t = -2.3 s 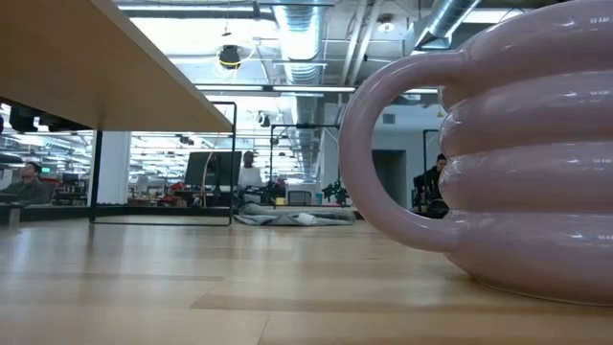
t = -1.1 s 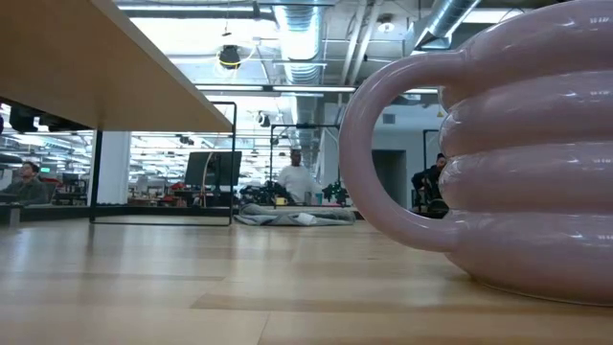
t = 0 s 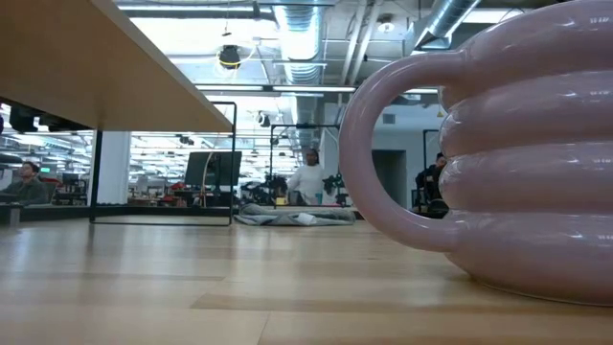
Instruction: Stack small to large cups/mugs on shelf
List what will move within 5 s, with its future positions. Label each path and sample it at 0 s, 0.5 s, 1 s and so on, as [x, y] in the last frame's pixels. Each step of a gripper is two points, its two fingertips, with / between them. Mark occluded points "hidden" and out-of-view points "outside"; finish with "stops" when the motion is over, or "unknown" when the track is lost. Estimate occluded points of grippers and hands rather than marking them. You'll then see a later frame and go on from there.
left gripper: outside outside outside outside outside outside [141, 3]/[145, 16] [144, 13]/[146, 26] [146, 21]/[147, 33] stops

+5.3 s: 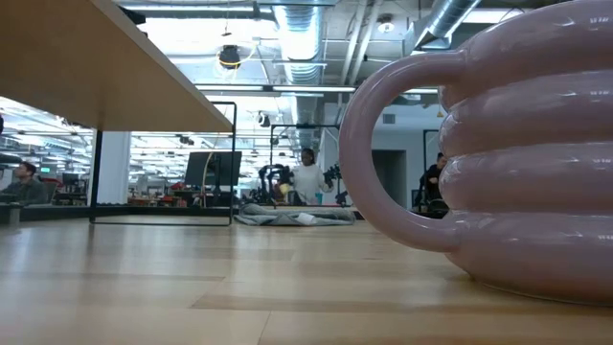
left gripper: [146, 18]/[147, 34] [172, 17]/[175, 34] [199, 16]/[202, 34] [226, 15]/[230, 34] [236, 26]/[239, 42] [238, 25]/[241, 41] [237, 28]/[240, 43] [236, 33]/[239, 46] [234, 37]/[238, 50] stops
right gripper: outside outside outside outside outside outside outside outside [436, 31]/[440, 42] [479, 45]/[474, 54] [501, 51]/[490, 59]

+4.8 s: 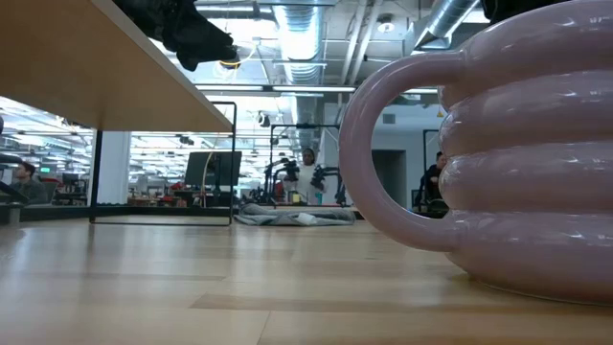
left gripper: [234, 40]/[238, 53] [234, 40]/[238, 53] [233, 43]/[237, 56] [233, 46]/[237, 58] [233, 46]/[237, 58] [233, 46]/[237, 58] [233, 46]/[237, 58] [233, 46]/[237, 58] [227, 53]/[232, 66] [227, 54]/[231, 67] [222, 60]/[227, 73]
right gripper: [500, 50]/[490, 58] [502, 53]/[490, 60] [494, 55]/[481, 63] [488, 58]/[474, 65] [488, 58]/[474, 65] [488, 58]/[474, 65] [489, 58]/[474, 65] [490, 59]/[476, 67] [512, 72]/[493, 77] [524, 91]/[499, 96] [532, 115]/[505, 119]

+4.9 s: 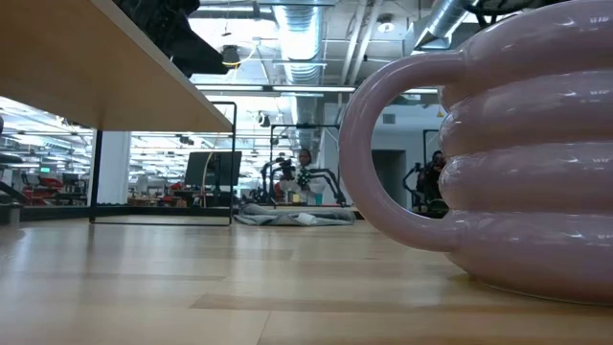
yellow mug with white handle: hidden hidden hidden hidden hidden hidden [474, 194] [466, 192] [456, 191] [445, 190] [389, 120]
left gripper: [223, 58]/[228, 72] [219, 66]/[225, 79] [216, 70]/[222, 82] [213, 74]/[220, 86] stops
right gripper: [532, 110]/[505, 115] [532, 134]/[505, 137] [528, 148]/[502, 151] [524, 162]/[499, 164] [521, 170]/[500, 171] [519, 173]/[504, 175] [518, 177]/[507, 178] [510, 178]/[501, 178] [500, 178]/[492, 178] [490, 178]/[484, 178] [430, 111]/[424, 110]

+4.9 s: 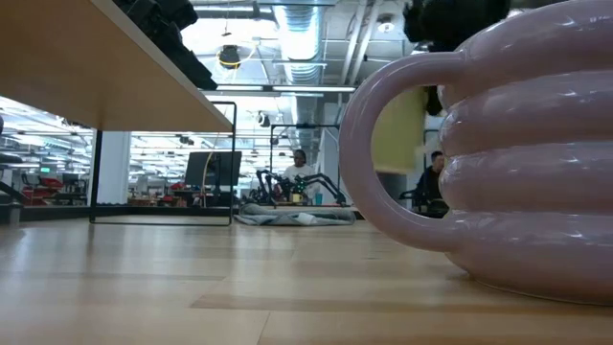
yellow mug with white handle: [396, 123] [344, 99] [298, 111] [285, 85] [277, 53] [273, 42] [268, 38] [272, 52] [260, 41] [240, 41] [215, 32]
left gripper: [212, 76]/[218, 87] [212, 76]/[218, 87] [210, 78]/[216, 91] [210, 82]/[215, 94] [211, 86]/[214, 96] [211, 86]/[214, 97] [214, 84]/[216, 94] [213, 68]/[214, 78] [210, 52]/[210, 63] [210, 44]/[210, 57] [206, 24]/[206, 38]
right gripper: [436, 114]/[430, 113] [390, 93]/[384, 93] [341, 104]/[336, 103] [327, 81]/[322, 78] [319, 52]/[314, 48] [315, 44]/[309, 40] [308, 41]/[302, 37] [311, 52]/[306, 47] [298, 42]/[292, 37] [280, 43]/[274, 38] [256, 35]/[250, 31]

